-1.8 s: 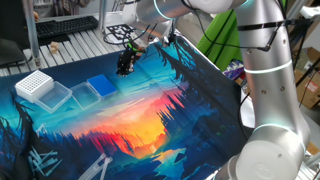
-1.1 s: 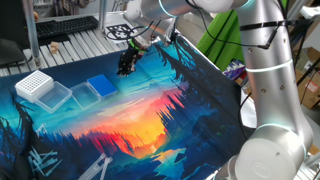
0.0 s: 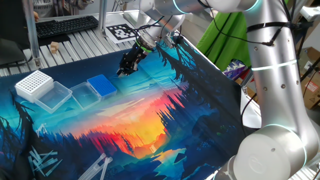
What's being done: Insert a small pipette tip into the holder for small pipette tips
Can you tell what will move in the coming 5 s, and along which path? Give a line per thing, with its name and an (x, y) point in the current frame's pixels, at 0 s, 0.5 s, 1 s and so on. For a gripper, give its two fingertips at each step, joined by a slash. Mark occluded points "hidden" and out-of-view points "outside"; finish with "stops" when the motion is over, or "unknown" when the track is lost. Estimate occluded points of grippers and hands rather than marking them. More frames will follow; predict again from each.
small clear pipette tip: (118, 76) (118, 76) (118, 76) (118, 76) (118, 76) (118, 76) (117, 77) (116, 76) (115, 75) (113, 73) (110, 73)
gripper: (118, 76)/(119, 79) (117, 76)/(119, 79) (117, 77)/(118, 79) (117, 78)/(117, 78) (117, 77)/(118, 80) (116, 77)/(118, 80) (117, 78)/(117, 80) (117, 78)/(117, 78) (117, 76)/(117, 76) (114, 74)/(114, 74) (112, 73)/(112, 73)

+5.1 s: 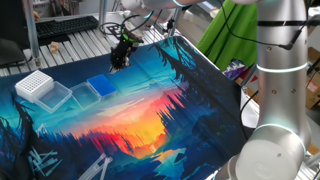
small clear pipette tip: (110, 73) (110, 73) (108, 73) (107, 75) (106, 76) (106, 76) (106, 77) stops
gripper: (111, 73)/(111, 73) (111, 72)/(111, 73) (109, 73)/(110, 73) (108, 74)/(109, 74) (108, 74)/(108, 74) (108, 73)/(108, 74) (107, 73)/(108, 73) (107, 73)/(107, 74) stops

